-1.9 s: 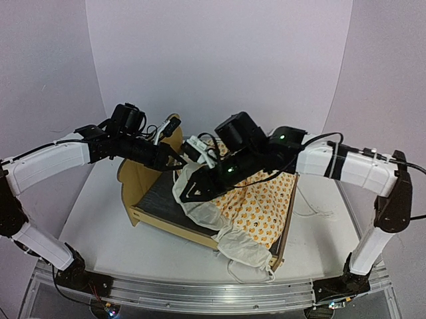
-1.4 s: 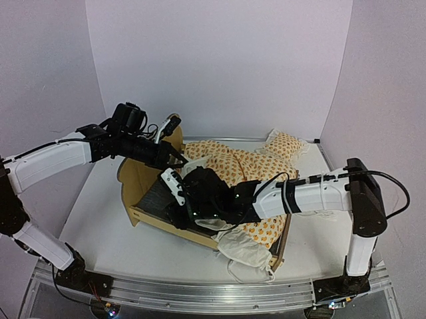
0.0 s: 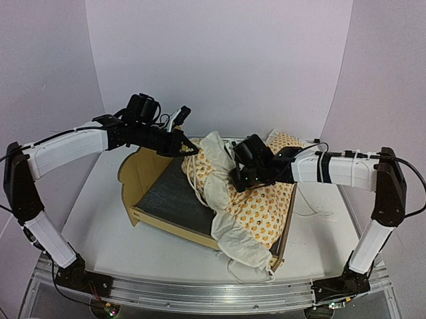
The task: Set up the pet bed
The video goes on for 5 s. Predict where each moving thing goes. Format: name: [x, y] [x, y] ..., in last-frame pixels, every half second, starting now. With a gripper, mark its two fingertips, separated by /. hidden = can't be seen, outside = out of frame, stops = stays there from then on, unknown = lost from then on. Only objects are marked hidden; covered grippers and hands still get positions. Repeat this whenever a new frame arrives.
robot's left gripper: [197, 152]/[197, 152] [208, 144]/[208, 143] [206, 143]/[206, 142] [205, 145]/[205, 145] [177, 162]/[190, 163] [177, 167]/[188, 163] [170, 184]/[178, 182] [177, 188]/[181, 187] [173, 186]/[179, 184] [178, 188]/[178, 188] [164, 171]/[165, 171]
robot's right gripper: [233, 179]/[241, 175] [206, 189]/[217, 184] [192, 171]/[197, 172] [193, 165]/[194, 165] [211, 158]/[212, 158] [209, 160]/[209, 160] [210, 156]/[211, 157] [212, 151]/[212, 152] [214, 153]/[214, 153] [216, 151]/[216, 152] [218, 154]/[218, 154]

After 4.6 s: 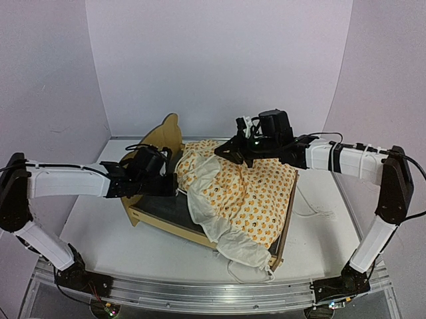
robot's left gripper: [176, 185]/[177, 185] [159, 170]/[159, 170] [152, 159]/[153, 159] [152, 162]/[152, 162] [154, 173]/[154, 173] [155, 182]/[155, 183] [160, 203]/[160, 203] [149, 193]/[162, 200] [178, 177]/[191, 184] [185, 187]/[186, 187] [153, 197]/[153, 197]
robot's right gripper: [216, 151]/[217, 152] [217, 155]/[218, 155] [217, 157]/[218, 157] [217, 157]/[217, 157] [217, 157]/[217, 157] [216, 157]/[217, 158] [216, 158]/[216, 158] [210, 157]/[211, 158] [191, 170]/[191, 171] [184, 167]/[184, 168] [170, 185]/[179, 192]

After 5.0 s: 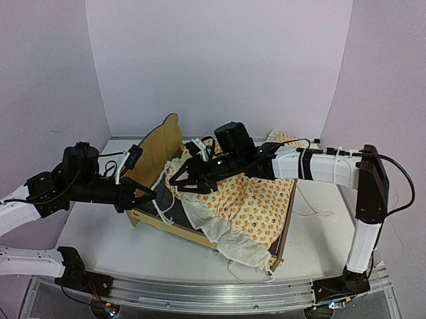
wooden pet bed frame: [206, 194] [206, 194] [206, 194] [205, 192] [205, 189] [207, 185] [208, 182] [210, 180] [213, 180] [218, 180] [222, 181]
orange-patterned cushion with white ruffle and ties: [237, 199] [234, 199] [233, 199] [232, 198] [232, 195] [233, 193] [234, 190] [236, 188] [238, 188] [241, 187] [244, 184]
robot's left gripper: [155, 195]/[156, 195] [132, 210]/[132, 210] [122, 221]/[123, 221] [126, 237]/[129, 235] [138, 231]/[145, 228] [149, 210]/[153, 211] [150, 217]/[157, 219] [154, 215]/[162, 217] [160, 200]/[162, 201] [164, 218]/[165, 218] [167, 233]/[167, 233]
robot's right gripper: [170, 183]/[179, 189] [174, 233]/[184, 223] [180, 240]/[184, 232] [180, 230]/[181, 228] [181, 223]/[183, 221] [181, 221]/[183, 219] [181, 213]/[183, 211] [182, 208]/[184, 207] [183, 209]/[185, 207] [193, 211]/[195, 209] [203, 214]/[204, 211]

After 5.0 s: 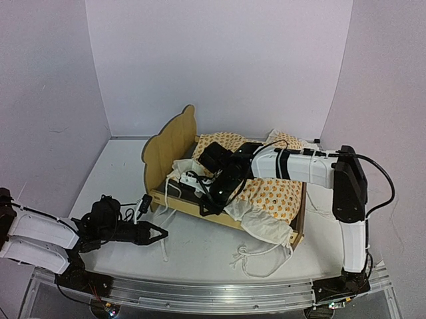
robot's left gripper: [167, 233]/[167, 233] [168, 227]/[168, 227] [161, 220]/[161, 220] [153, 220]/[153, 220] [148, 219]/[149, 219] [141, 213]/[143, 213] [149, 220]/[149, 220] [151, 227]/[160, 226] [158, 210]/[167, 209] [163, 203]/[168, 203] [164, 193]/[164, 193]
robot's right gripper: [203, 213]/[204, 211] [210, 228]/[221, 216] [189, 247]/[204, 227] [158, 243]/[171, 227] [152, 233]/[164, 222] [148, 237]/[163, 226] [180, 243]/[180, 243] [195, 231]/[196, 230] [195, 228]/[195, 227] [195, 226]/[195, 226] [179, 205]/[180, 205]

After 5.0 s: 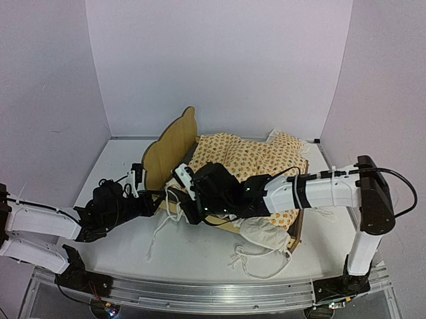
robot's left gripper: [164, 193]/[164, 193] [162, 197]/[167, 197] [161, 206]/[167, 207] [166, 199]/[166, 199] [164, 200]/[165, 200] [156, 200]/[164, 199] [140, 205]/[145, 199] [146, 199]/[149, 192] [151, 208]/[154, 201] stops
robot's right gripper: [182, 206]/[182, 206] [177, 204]/[177, 204] [179, 200]/[180, 200] [178, 200]/[178, 200] [171, 200]/[171, 200] [158, 204]/[159, 203] stops

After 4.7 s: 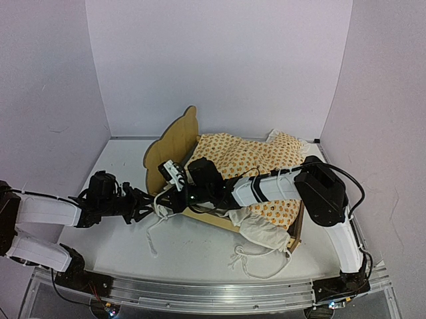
robot's left gripper: [153, 209]/[157, 199] [153, 207]/[155, 198] [154, 204]/[155, 198] [153, 201]/[154, 200] [150, 200]/[151, 200] [151, 201]/[151, 200] [147, 202]/[148, 202] [131, 191]/[132, 191] [113, 186]/[113, 186] [100, 177]/[100, 177] [103, 170]/[103, 170]
robot's right gripper: [157, 202]/[157, 202] [156, 203]/[156, 203] [154, 204]/[154, 204] [158, 208]/[162, 204] [164, 233]/[176, 222] [146, 255]/[162, 233] [161, 246]/[161, 246] [203, 255]/[203, 254] [214, 260]/[214, 260] [226, 260]/[227, 260] [240, 249]/[240, 249]

